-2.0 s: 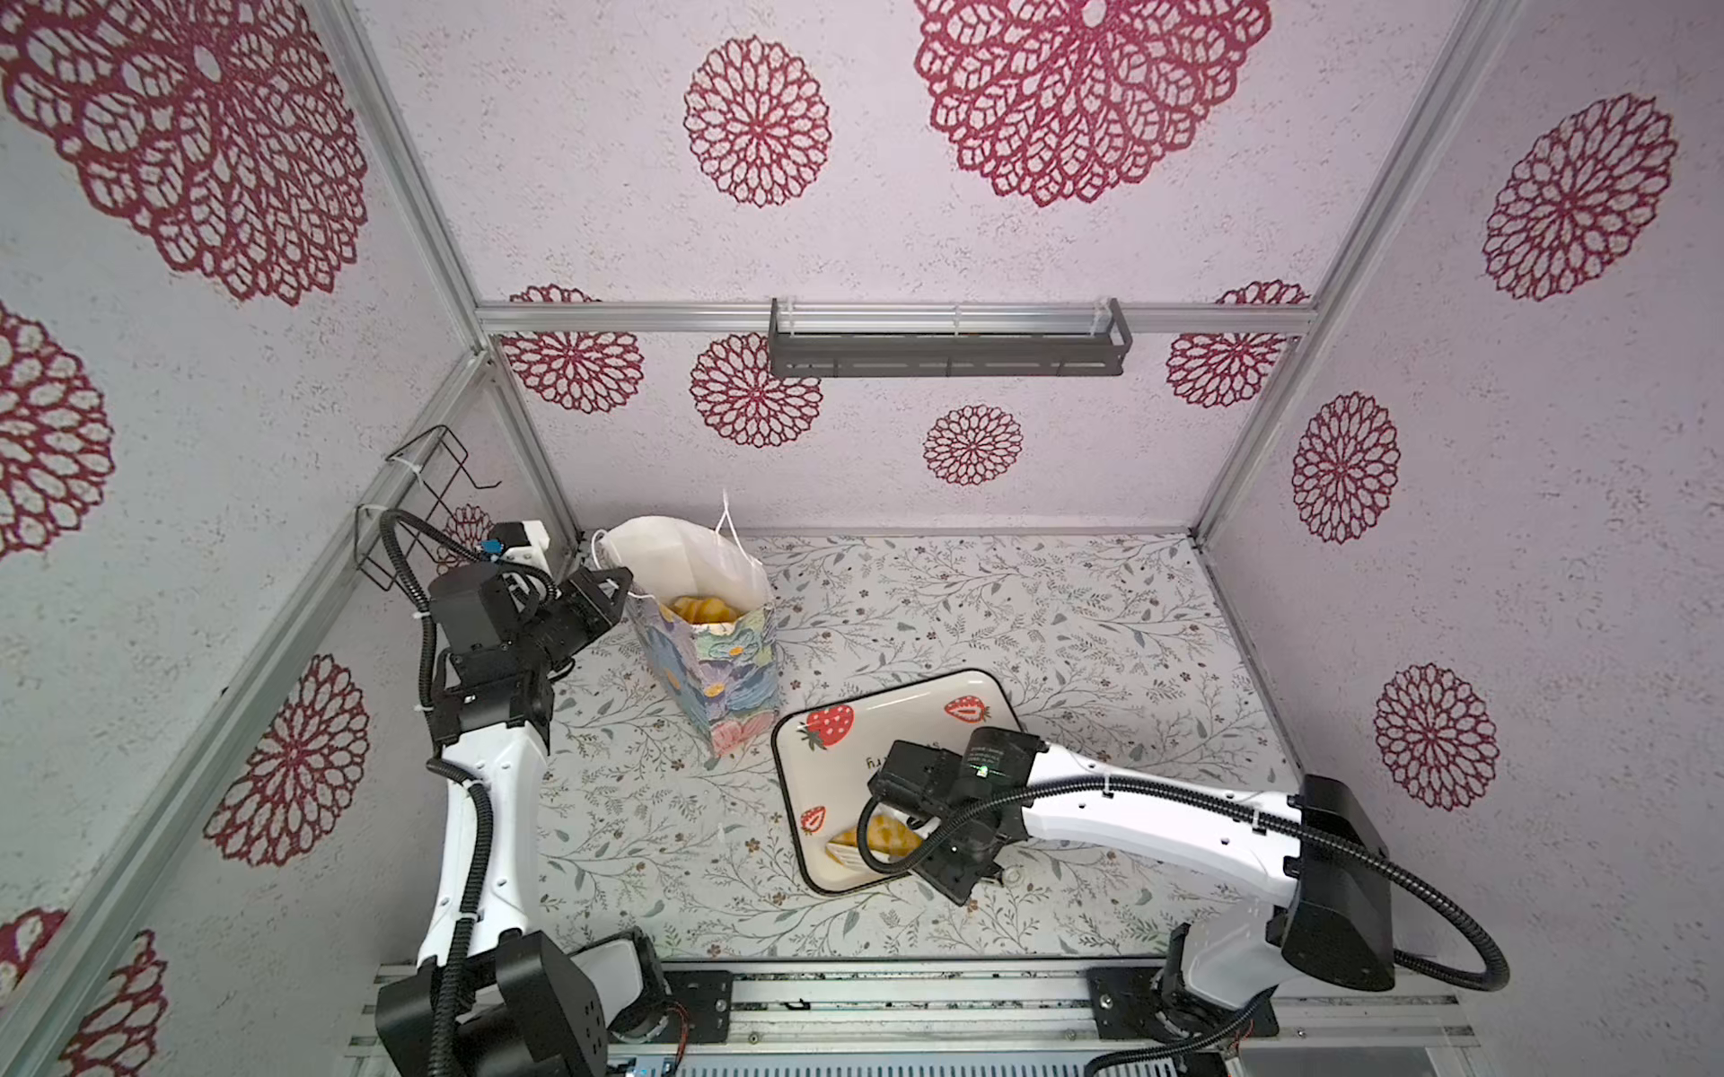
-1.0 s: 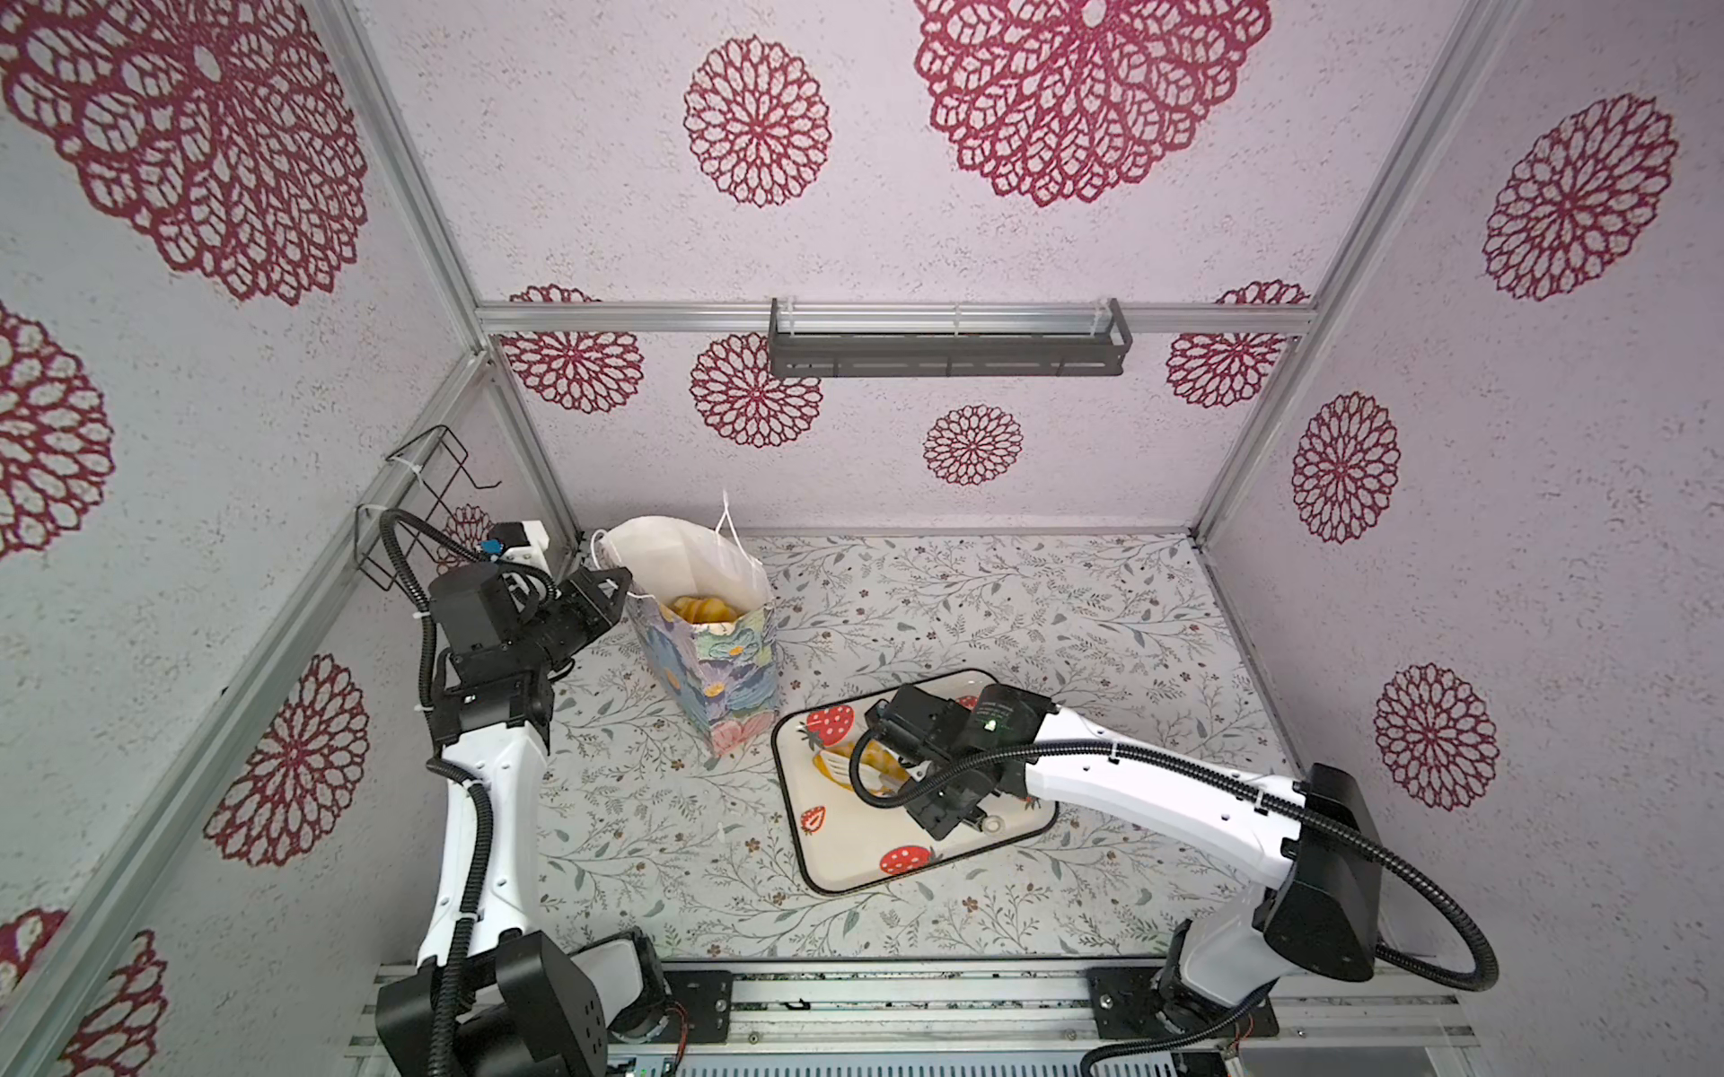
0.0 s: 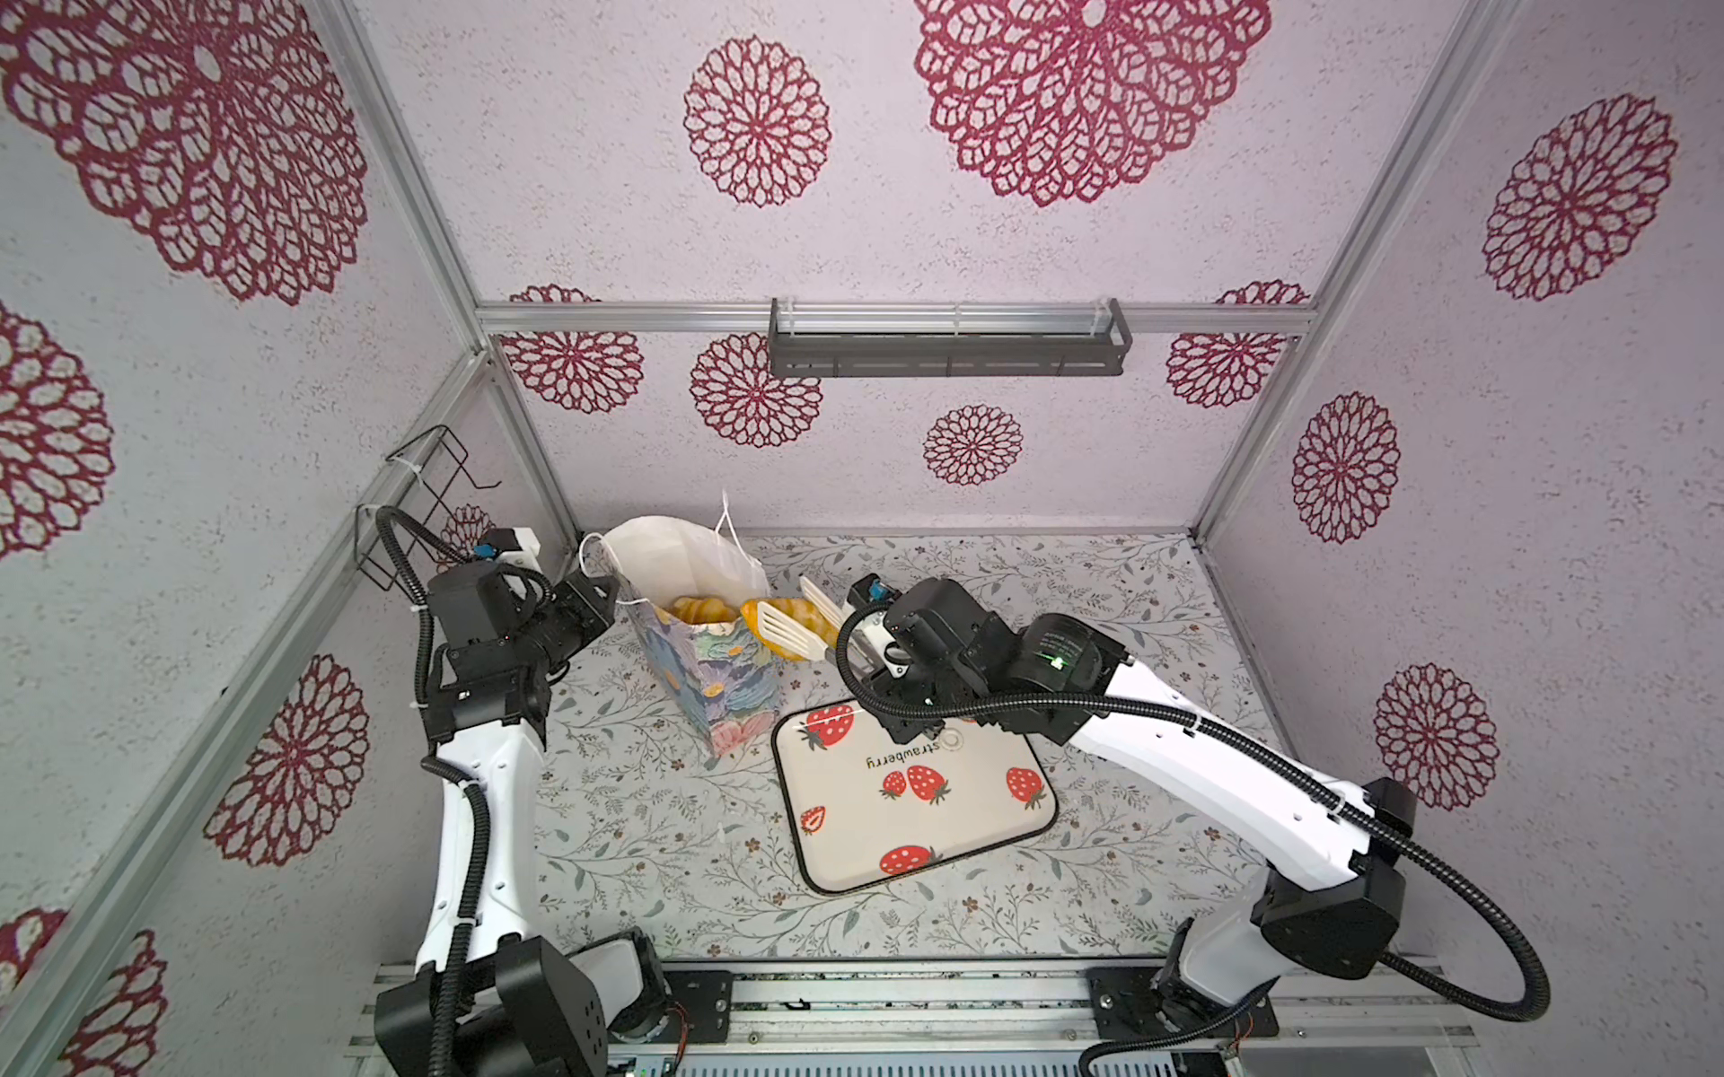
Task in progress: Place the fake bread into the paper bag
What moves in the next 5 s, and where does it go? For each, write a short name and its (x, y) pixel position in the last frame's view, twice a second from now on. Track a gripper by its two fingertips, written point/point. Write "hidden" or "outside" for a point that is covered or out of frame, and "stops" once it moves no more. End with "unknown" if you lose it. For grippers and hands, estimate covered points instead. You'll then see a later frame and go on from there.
yellow fake bread: (786, 625) (749, 591) (711, 557) (679, 533) (669, 547) (670, 558) (680, 588) (687, 604) (692, 610) stops
tongs with white slotted tips: (824, 644) (793, 612) (761, 580) (733, 557) (721, 567) (721, 573) (729, 585) (755, 576) (793, 554) (848, 545) (895, 551)
robot's right gripper: (862, 698)/(888, 680) (822, 656)/(848, 638) (777, 620)/(803, 602) (764, 604)/(788, 589) (749, 617)/(771, 604) (747, 631)/(772, 617) (753, 647)/(782, 630) (750, 636)/(782, 619) (777, 617)/(808, 600) (864, 600)/(896, 586) (902, 610)/(934, 599)

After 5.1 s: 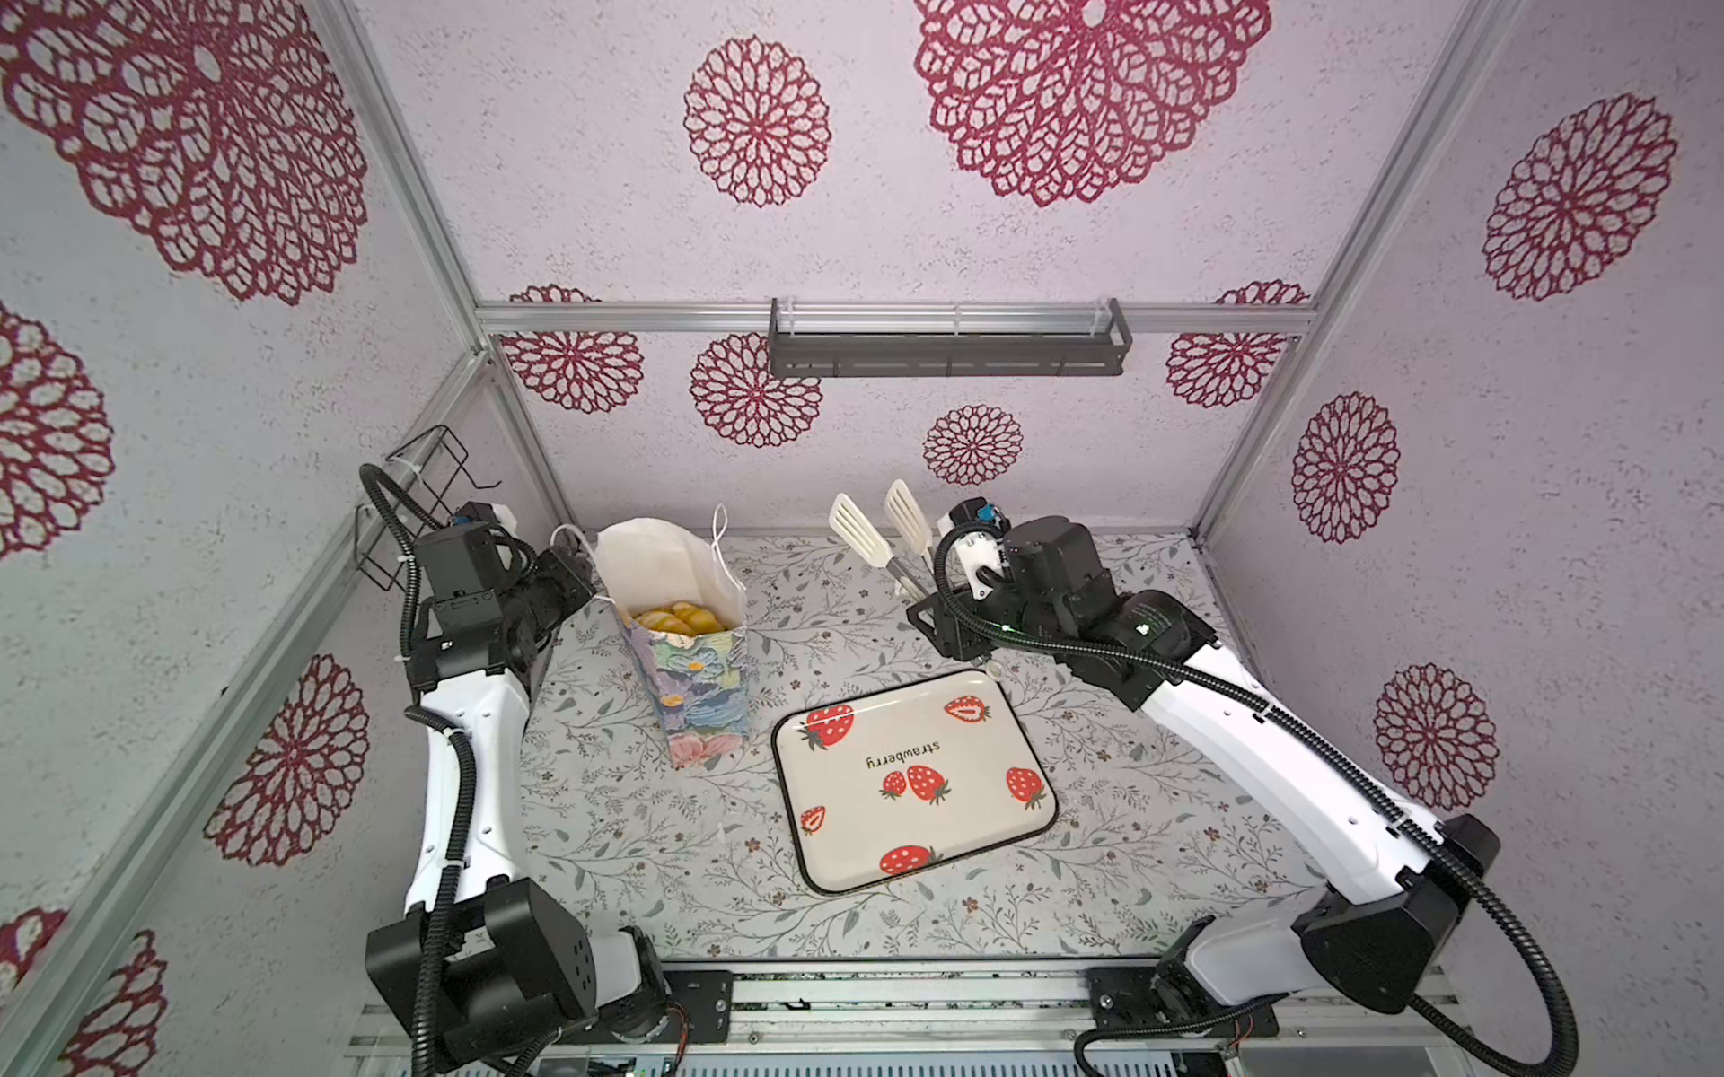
tongs with white slotted tips: (902, 552) (970, 560) (1025, 575) (1068, 593) (1083, 611) (1086, 624) stops
robot's left gripper: (581, 569)/(588, 563) (554, 584)/(593, 554) (545, 626)/(607, 583) (577, 695)/(642, 656) (594, 717)/(664, 685) (611, 724)/(683, 700) (628, 725)/(700, 712) (646, 730)/(716, 723) (642, 732)/(713, 723) (645, 735)/(715, 724) (627, 728)/(699, 717)
robot's right gripper: (910, 612)/(943, 601) (970, 621)/(1003, 616) (1020, 629)/(1054, 631) (1055, 637)/(1089, 644) (1071, 649)/(1103, 659) (1076, 669)/(1107, 680) (1071, 664)/(1101, 674) (1068, 662)/(1099, 671) (1057, 654)/(1109, 669) (1065, 658)/(1125, 675) (1087, 675)/(1150, 696)

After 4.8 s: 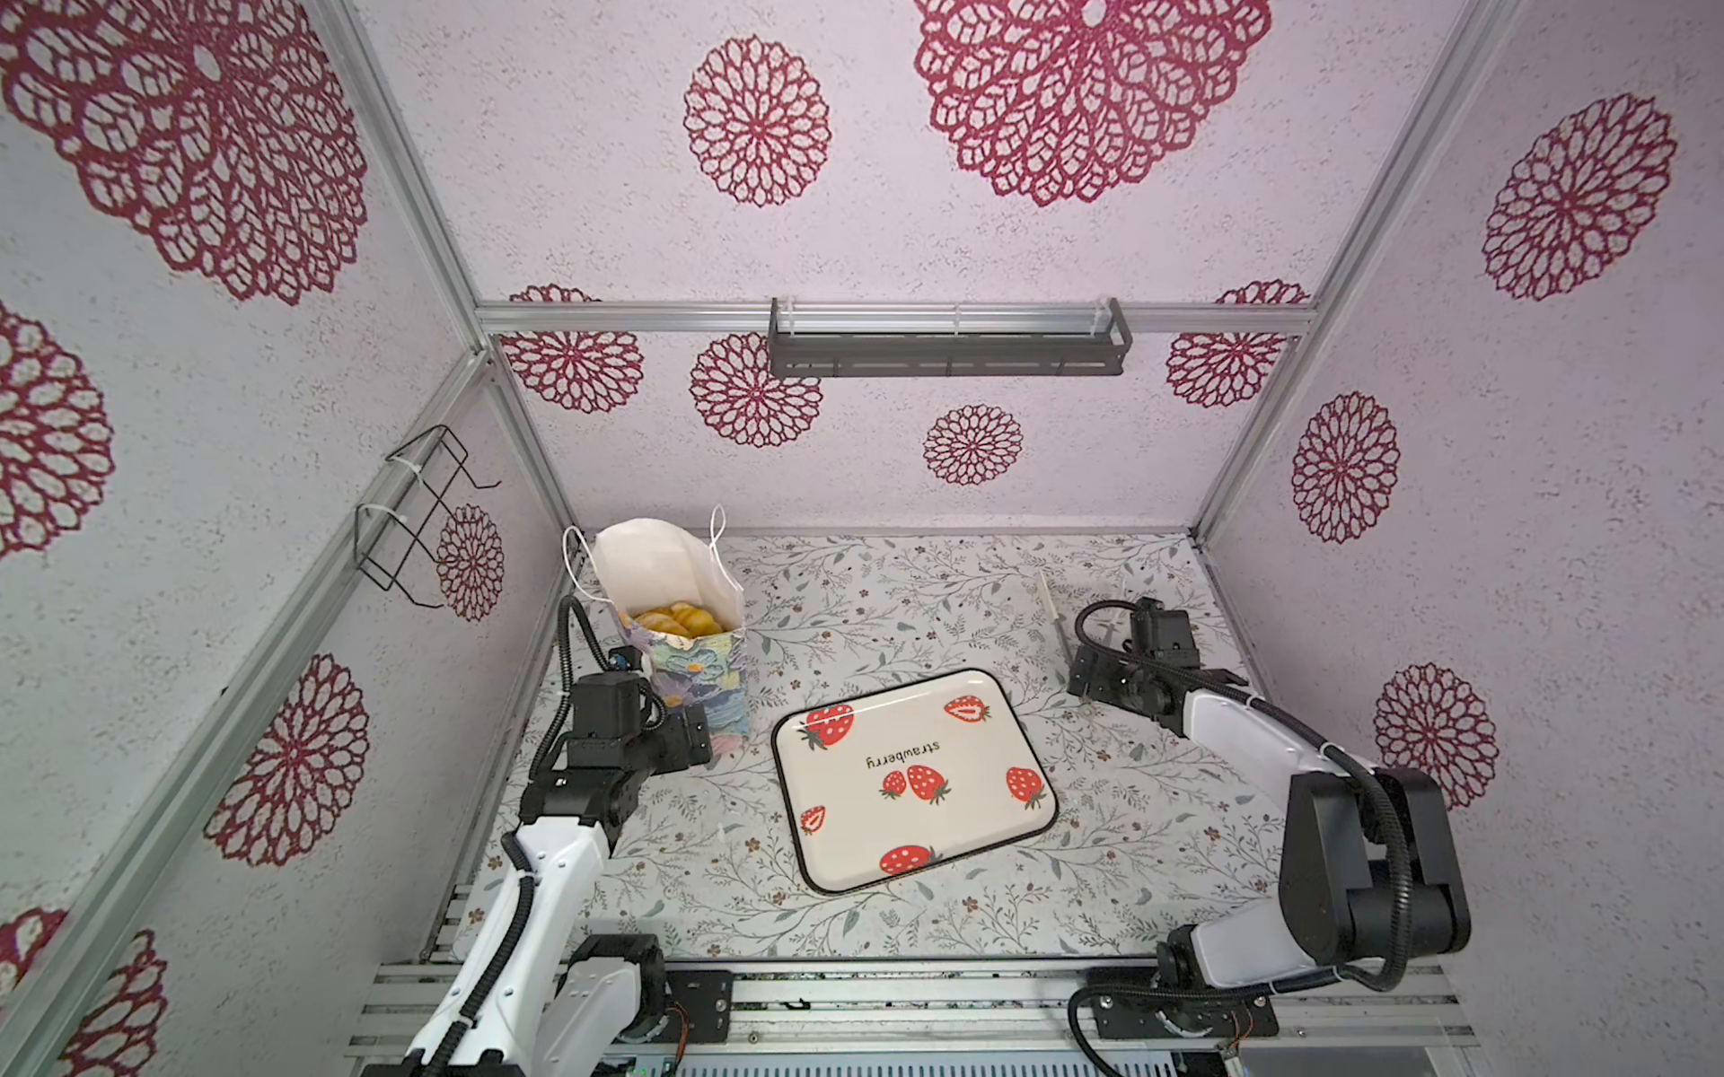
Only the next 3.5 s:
yellow fake bread: (681, 622) (679, 622) (677, 612) (680, 594) (682, 576) stops
colorful paper bag: (681, 641) (679, 638) (674, 628) (674, 613) (678, 598) stops
robot's left gripper: (634, 733)/(704, 720) (622, 737)/(694, 726) (614, 723)/(686, 713) (621, 696)/(688, 690) (624, 672)/(688, 670) stops
robot's right gripper: (1074, 671)/(1136, 690) (1101, 676)/(1167, 698) (1117, 674)/(1187, 693) (1131, 675)/(1203, 692) (1123, 679)/(1194, 693) (1112, 676)/(1182, 685) stops

